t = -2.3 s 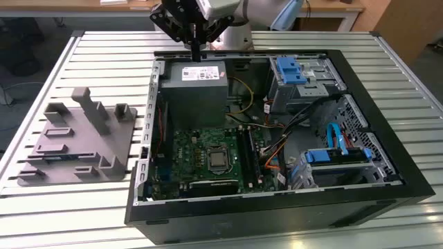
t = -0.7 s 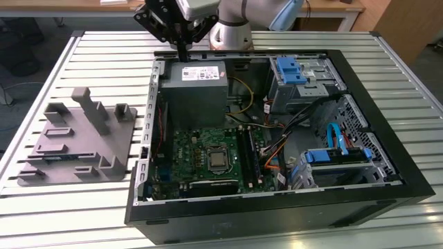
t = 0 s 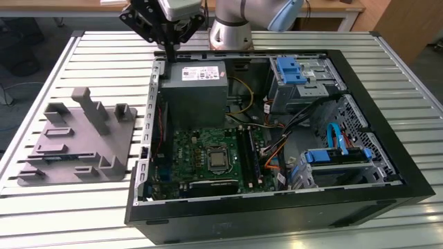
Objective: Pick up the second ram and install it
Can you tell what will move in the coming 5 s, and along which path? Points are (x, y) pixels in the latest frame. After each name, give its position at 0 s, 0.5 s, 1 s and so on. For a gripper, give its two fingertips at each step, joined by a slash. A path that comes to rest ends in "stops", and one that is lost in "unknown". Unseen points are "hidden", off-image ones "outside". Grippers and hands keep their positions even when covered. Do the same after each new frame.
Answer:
gripper: (172, 63)/(172, 63) (164, 64)/(164, 64) (155, 64)/(155, 64) (147, 65)/(147, 65) (138, 66)/(138, 66) (128, 67)/(128, 67) (118, 68)/(118, 68) (107, 69)/(107, 69) (96, 72)/(96, 72) (87, 77)/(87, 77) (78, 81)/(78, 81)

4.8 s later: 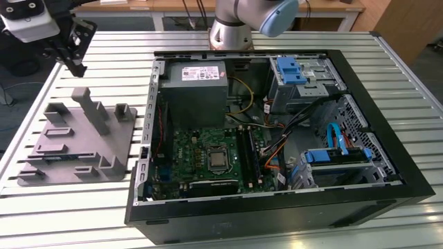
gripper: (82, 79)/(82, 79) (72, 84)/(72, 84) (63, 88)/(63, 88) (55, 91)/(55, 91) (49, 93)/(48, 93) (44, 96)/(44, 96) (43, 98)/(43, 98) (44, 102)/(44, 102) (45, 107)/(45, 107) (45, 113)/(45, 113) (47, 118)/(46, 118)

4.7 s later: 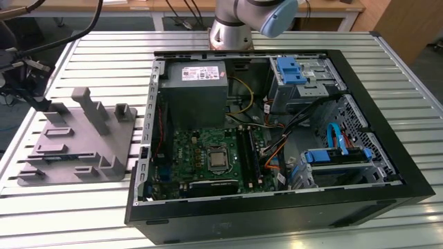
gripper: (46, 115)/(46, 115) (47, 119)/(47, 119) (48, 123)/(48, 123) (49, 126)/(49, 126) (51, 129)/(51, 129) (52, 133)/(52, 133) (54, 136)/(54, 136) (56, 140)/(55, 140) (57, 141)/(57, 141) (54, 143)/(54, 143) (55, 145)/(55, 145)

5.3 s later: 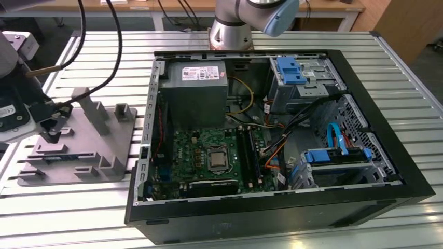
gripper: (57, 146)/(57, 146) (60, 149)/(60, 149) (62, 151)/(62, 151) (63, 153)/(63, 153) stops

